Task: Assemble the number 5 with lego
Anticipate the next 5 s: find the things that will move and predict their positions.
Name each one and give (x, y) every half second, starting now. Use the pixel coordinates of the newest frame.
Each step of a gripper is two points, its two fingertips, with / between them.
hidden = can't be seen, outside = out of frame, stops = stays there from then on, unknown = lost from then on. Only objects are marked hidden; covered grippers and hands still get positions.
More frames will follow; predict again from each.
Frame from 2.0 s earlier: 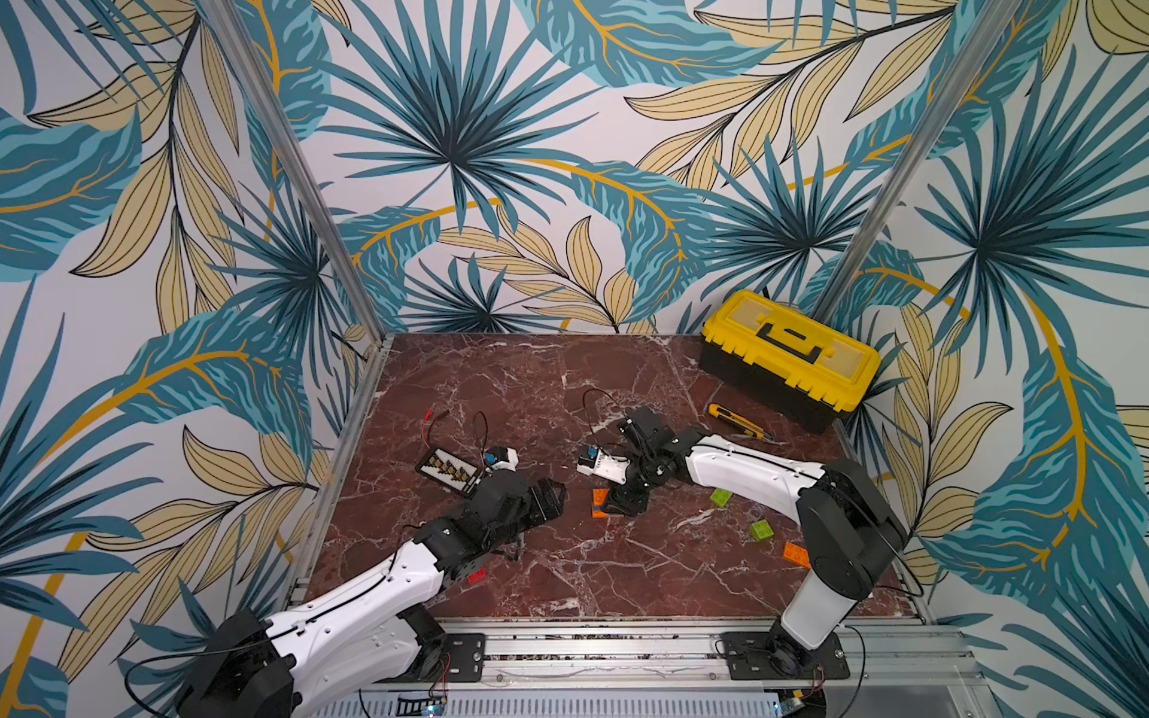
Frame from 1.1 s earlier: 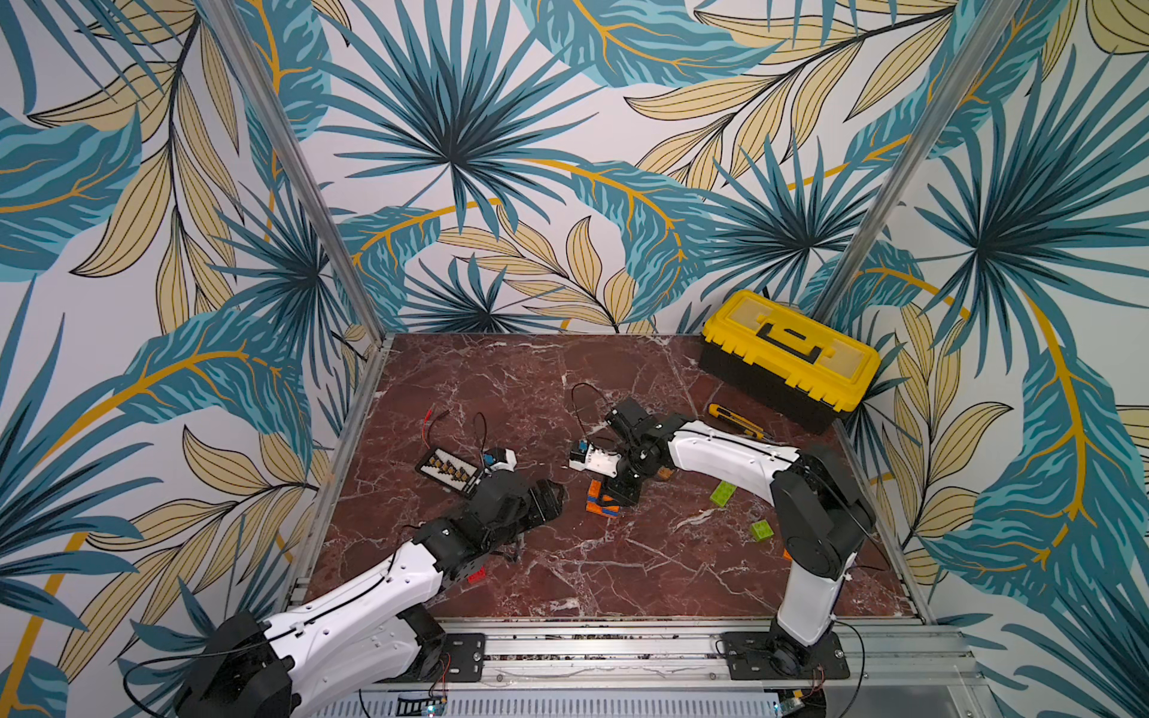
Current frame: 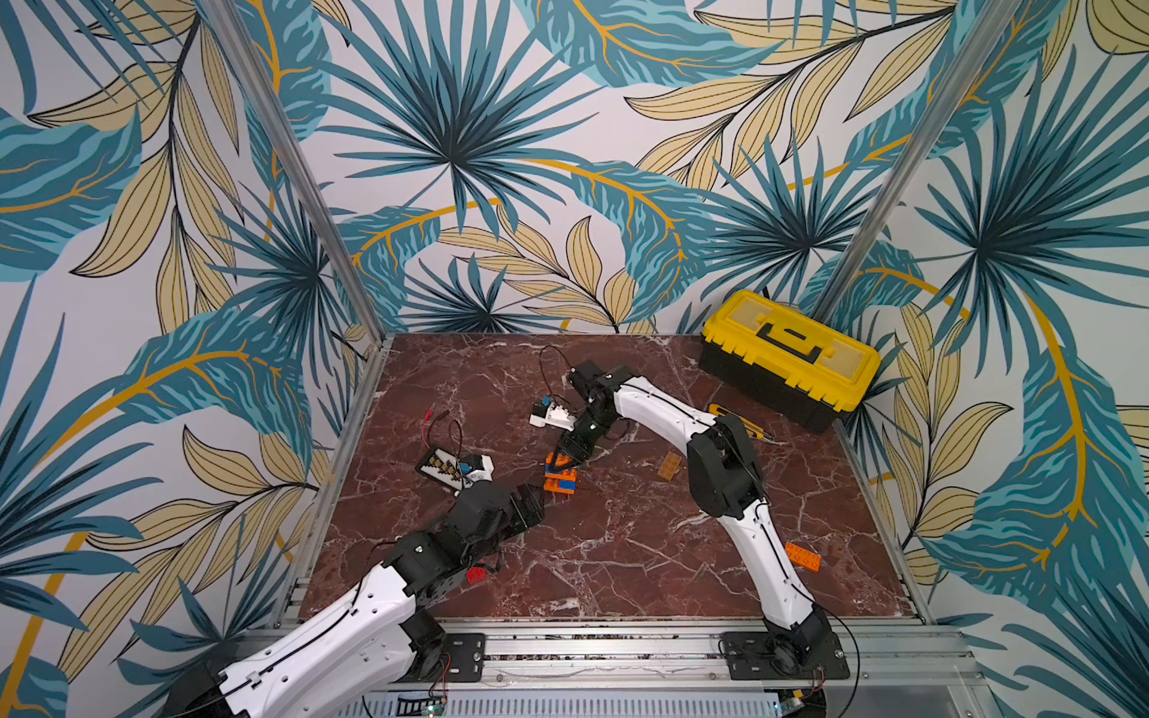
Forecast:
left gripper: (535, 488)/(542, 517) (534, 489)/(541, 518) (546, 487)/(551, 516) (577, 481)/(576, 509) (620, 484)/(615, 514) (629, 487)/(626, 518) (626, 488)/(623, 521) (623, 488)/(622, 519) (607, 486)/(607, 516) (572, 485)/(575, 513) (548, 485)/(553, 512)
right gripper: (557, 467)/(567, 456) (554, 457)/(567, 449) (583, 451)/(593, 439) (655, 449)/(655, 423) (711, 494)/(725, 473) (710, 483)/(740, 498) (706, 482)/(740, 500) (708, 482)/(738, 496) (698, 490)/(714, 492) (670, 504)/(668, 489) (638, 521)/(635, 500)

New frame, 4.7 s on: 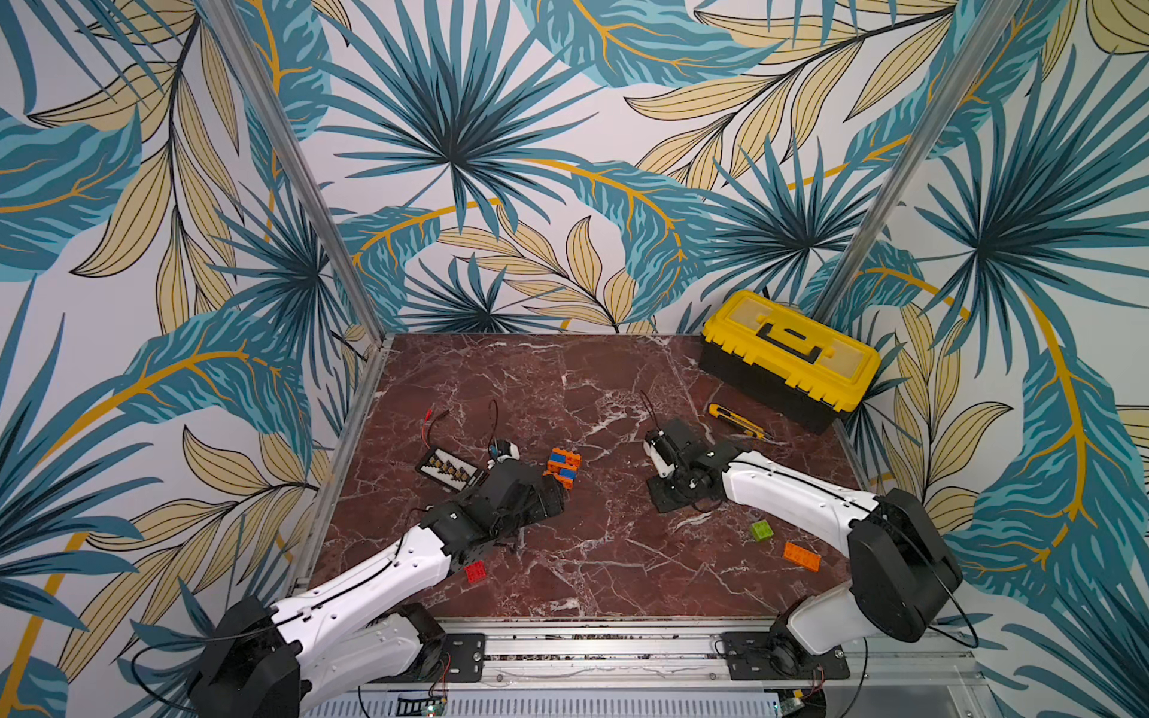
left gripper: (558, 485)/(562, 512) (541, 485)/(547, 513) (528, 485)/(537, 513) (517, 487)/(529, 516) (508, 495)/(520, 522) (485, 532)/(502, 543) (460, 579)/(483, 569) (465, 579)/(485, 569) (475, 571)/(493, 563) (535, 545)/(553, 540) (585, 529)/(603, 526)
right gripper: (659, 510)/(650, 488) (624, 529)/(624, 507) (612, 540)/(615, 518) (612, 544)/(614, 523) (611, 541)/(612, 518) (602, 532)/(595, 508) (586, 523)/(570, 501) (582, 521)/(567, 501) (593, 522)/(581, 500) (633, 518)/(628, 494) (652, 519)/(655, 494)

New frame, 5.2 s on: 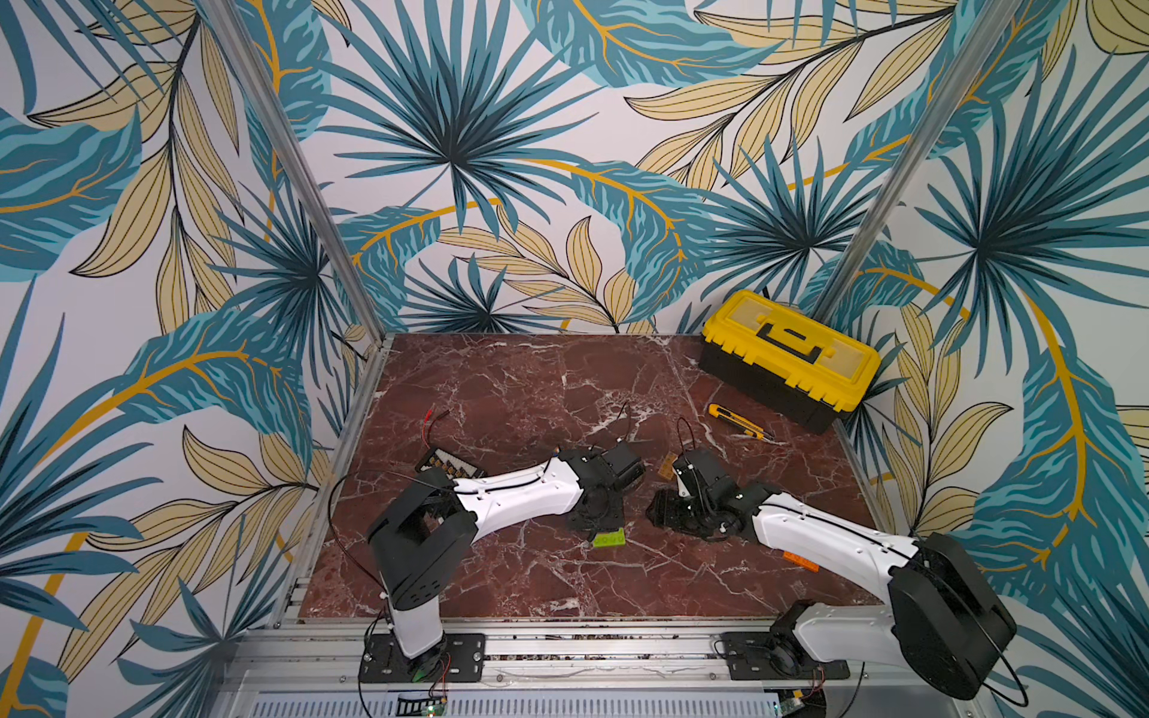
left gripper: (594, 528)/(612, 524) (614, 517)/(632, 517) (609, 514)/(633, 514) (599, 508)/(621, 514) (586, 498)/(600, 515) (576, 490)/(583, 515) (576, 488)/(583, 513) (570, 490)/(577, 514) (562, 492)/(570, 516) stops
right gripper: (652, 522)/(655, 497) (668, 524)/(677, 501) (659, 513)/(668, 491) (645, 511)/(658, 495) (628, 515)/(648, 509) (613, 519)/(638, 521) (612, 522)/(633, 523) (615, 527)/(635, 528) (617, 533)/(638, 534) (613, 536)/(633, 538) (608, 540)/(629, 541)

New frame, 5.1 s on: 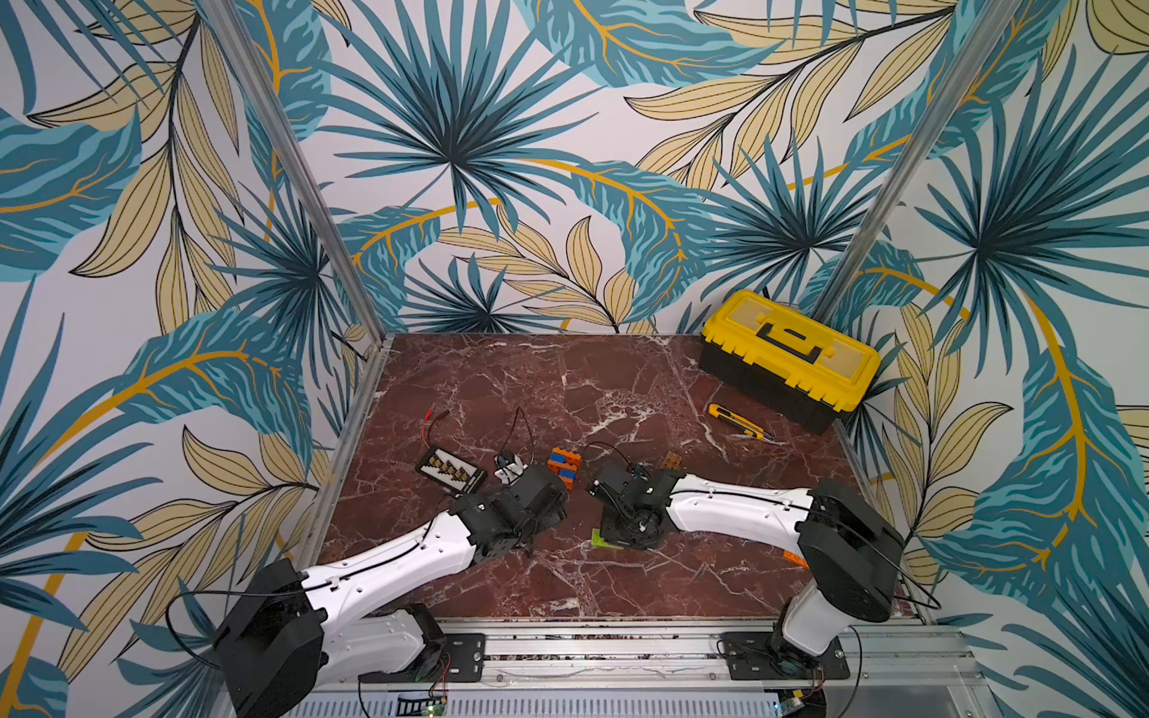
long lime green brick: (609, 538) (607, 537) (607, 537) (613, 532) (613, 528) (614, 531) (614, 531) (614, 531) (611, 519) stops
left gripper: (555, 495)/(562, 519) (553, 496)/(561, 519) (543, 498)/(550, 522) (538, 499)/(545, 522) (540, 499)/(547, 522) (545, 497)/(553, 521) (546, 497)/(553, 521) (546, 497)/(553, 521) (546, 497)/(553, 521) (554, 494)/(561, 518) (585, 486)/(588, 515)
right gripper: (607, 540)/(628, 542) (605, 538)/(627, 540) (605, 537)/(627, 539) (609, 532)/(631, 534) (610, 528)/(632, 530) (610, 531)/(632, 533) (610, 531)/(632, 533) (610, 531)/(632, 533) (606, 517)/(630, 518) (631, 500)/(655, 504) (688, 495)/(706, 508)

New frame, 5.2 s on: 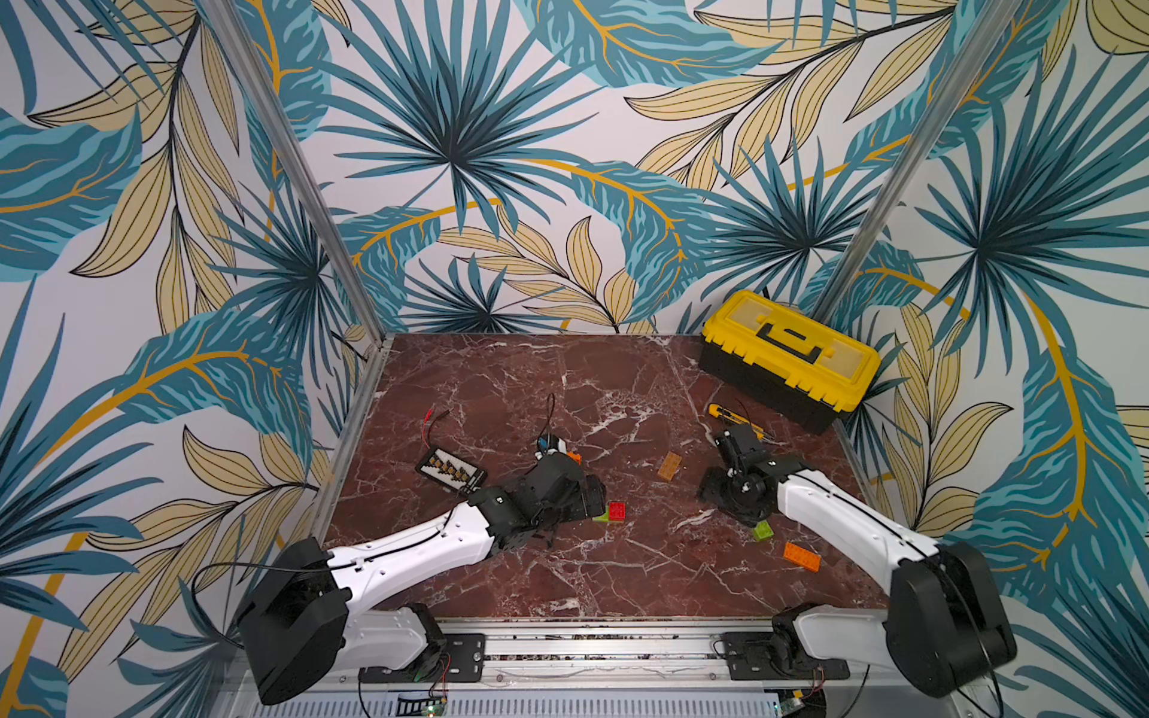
light brown brick: (670, 467) (670, 467) (673, 468) (678, 471) hidden (609, 549) (617, 556) stops
left gripper: (600, 483)/(601, 513) (591, 479)/(592, 510) (584, 476)/(586, 507) (570, 479)/(574, 508) (550, 484)/(557, 512) (523, 489)/(534, 516) (513, 493)/(525, 520) (512, 494)/(524, 521) (527, 486)/(537, 515) (581, 488)/(584, 520) (618, 490)/(618, 524)
right gripper: (700, 495)/(716, 510) (671, 467)/(696, 479) (661, 459)/(688, 467) (666, 466)/(690, 470) (657, 499)/(655, 484) (622, 550)/(621, 528) (621, 567)/(622, 544) (622, 570)/(622, 543) (660, 512)/(654, 480) (710, 506)/(720, 508) (738, 515)/(765, 543)

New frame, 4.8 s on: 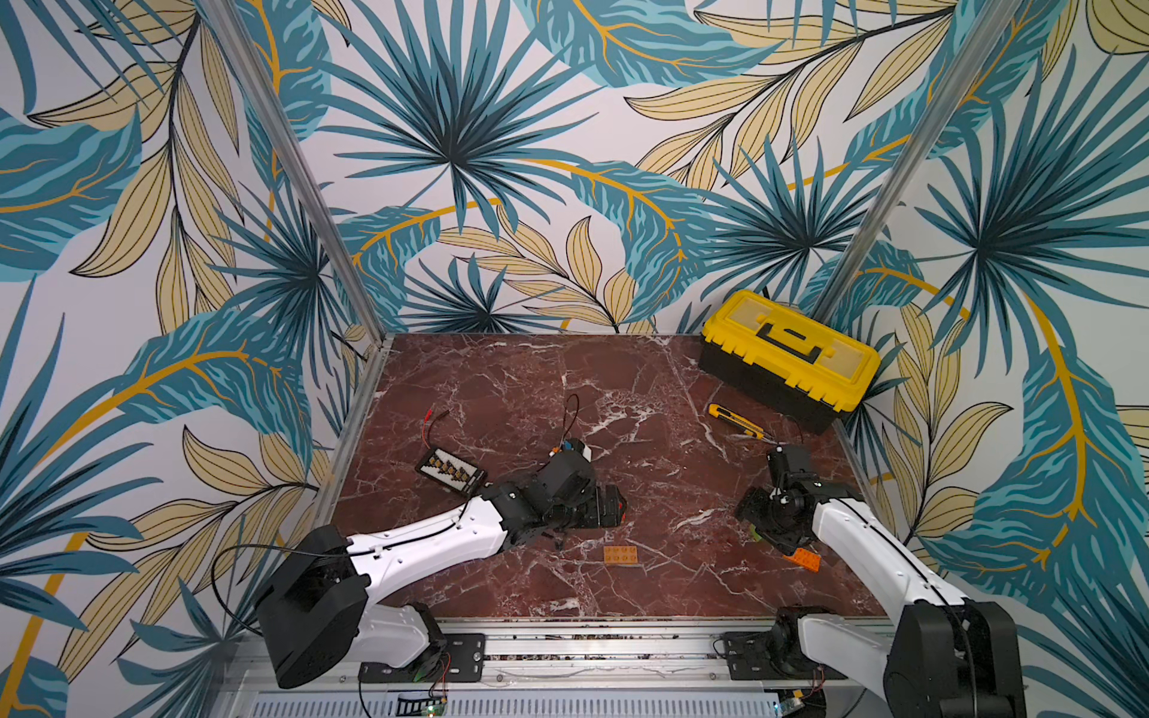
left gripper: (618, 490)/(618, 524) (619, 490)/(619, 524) (621, 488)/(619, 521) (621, 485)/(619, 517) (619, 483)/(618, 515) (619, 483)/(618, 515) (619, 483)/(618, 515) (619, 483)/(618, 515) (601, 482)/(602, 514) (544, 488)/(551, 517) (529, 494)/(538, 523)
right gripper: (740, 513)/(763, 540) (737, 518)/(767, 546) (750, 499)/(781, 533) (738, 512)/(767, 538) (736, 515)/(765, 538) (738, 518)/(763, 536) (737, 519)/(762, 535) (736, 519)/(761, 535) (714, 518)/(738, 531) (632, 533)/(655, 538) (604, 551)/(627, 555)

